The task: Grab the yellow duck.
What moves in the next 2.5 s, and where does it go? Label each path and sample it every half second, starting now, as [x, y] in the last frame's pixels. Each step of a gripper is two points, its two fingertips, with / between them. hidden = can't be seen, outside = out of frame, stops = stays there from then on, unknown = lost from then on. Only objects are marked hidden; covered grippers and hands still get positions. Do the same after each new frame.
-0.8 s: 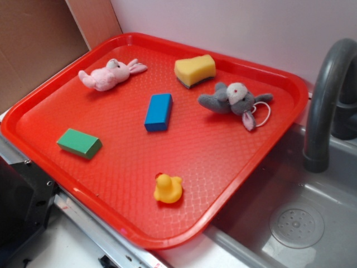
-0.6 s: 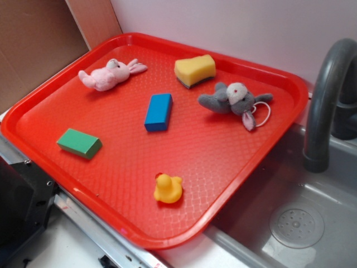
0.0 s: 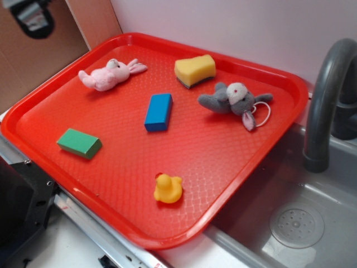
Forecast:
yellow rubber duck: [168, 189] [168, 189] [168, 189] [166, 186] [155, 171] [146, 159]
robot's right gripper: outside/[51, 24] [116, 64]/[93, 120] [158, 138]/[119, 185] [178, 155]/[146, 196] [188, 186]/[159, 221] [152, 133]/[140, 163]

